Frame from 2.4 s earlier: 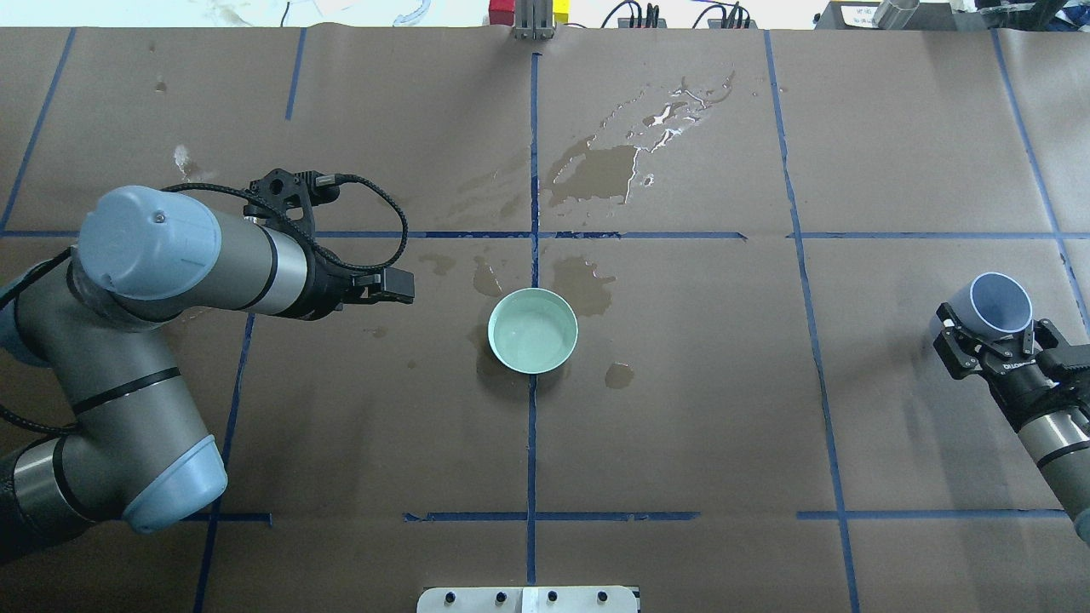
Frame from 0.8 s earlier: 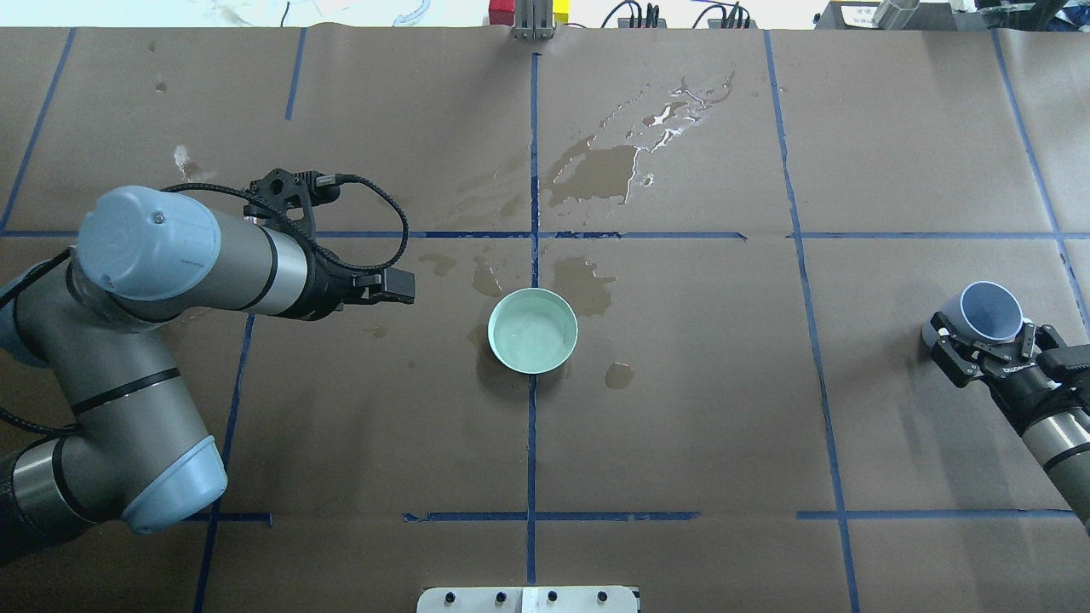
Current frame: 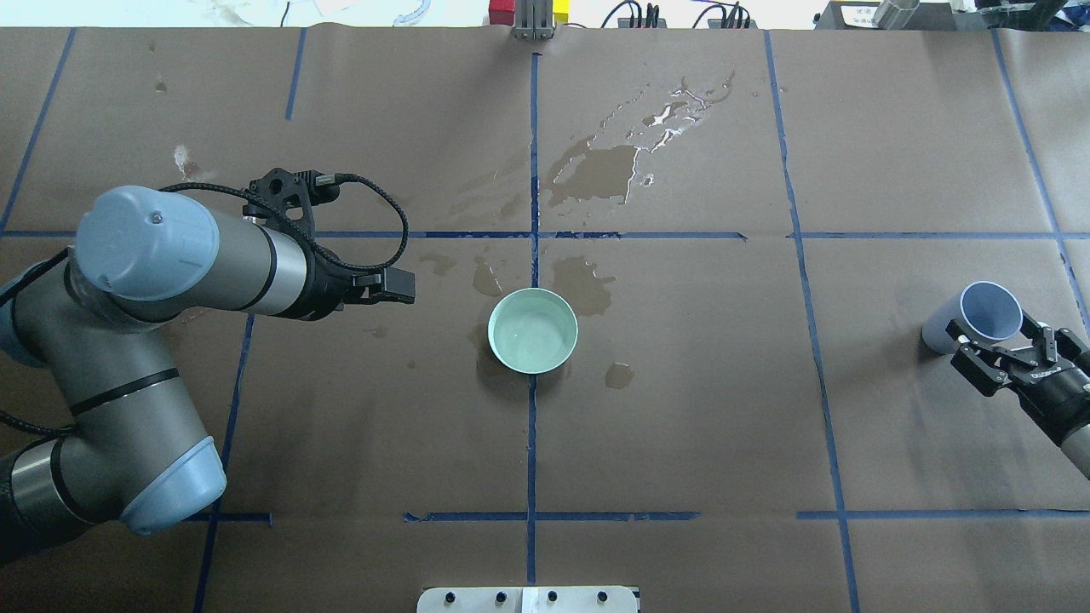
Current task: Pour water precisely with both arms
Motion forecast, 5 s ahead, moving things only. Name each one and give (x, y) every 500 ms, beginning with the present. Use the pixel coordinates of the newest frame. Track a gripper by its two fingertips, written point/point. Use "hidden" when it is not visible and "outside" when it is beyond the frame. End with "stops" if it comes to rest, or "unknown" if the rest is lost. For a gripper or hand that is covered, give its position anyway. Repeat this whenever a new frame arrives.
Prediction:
robot's left gripper: (345, 301)/(409, 295) (344, 302)/(409, 295) (345, 303)/(409, 297) (350, 307)/(414, 301) (373, 312)/(438, 302) (402, 324)/(468, 312) (439, 344)/(502, 327) (463, 340)/(521, 323) (481, 331)/(532, 316) (482, 335)/(519, 324) (484, 339)/(504, 333)
robot's right gripper: (952, 322)/(1010, 313) (970, 312)/(1030, 302) (989, 293)/(1046, 284) (1016, 266)/(1073, 260) (1046, 250)/outside outside outside outside outside outside outside

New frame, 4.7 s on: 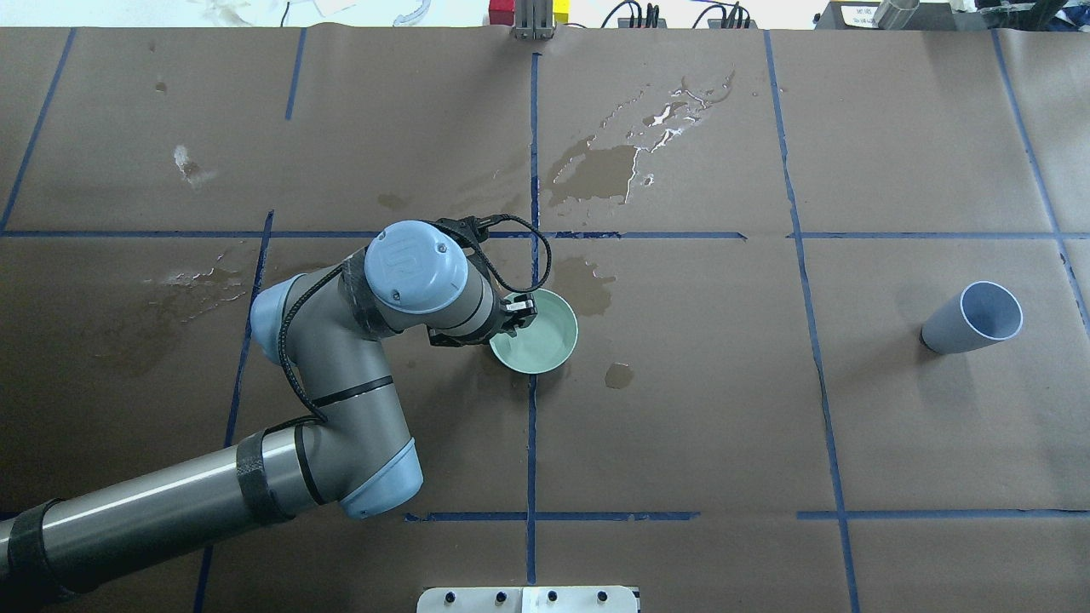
mint green bowl: (533, 330) (533, 330) (531, 320) (489, 319) (427, 302) (337, 298) (244, 302) (152, 315) (126, 323) (107, 330) (99, 334)
robot's left gripper: (485, 337)/(511, 329) (489, 338)/(497, 336) (490, 334)/(492, 333) (453, 331)/(455, 330) (392, 310)/(393, 310) (303, 303)/(305, 303) (209, 302)/(211, 302) (119, 312)/(120, 312) (77, 329)/(79, 329) (64, 328)/(66, 328) (51, 325)/(69, 327)

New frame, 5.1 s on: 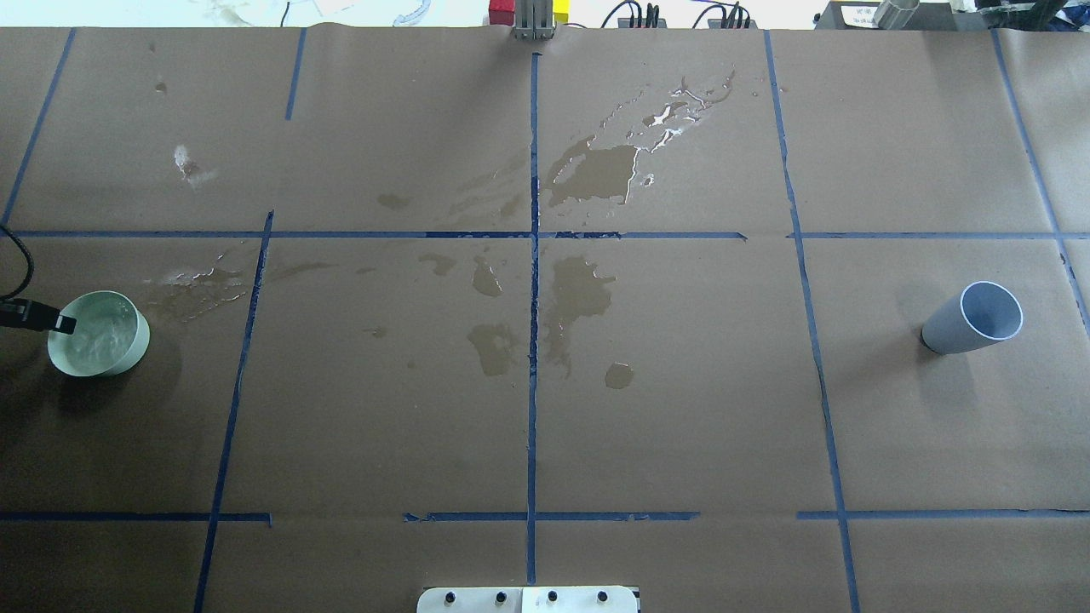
robot's left gripper: (46, 324)/(69, 326) (5, 299)/(39, 299) outside outside outside outside outside outside outside outside outside

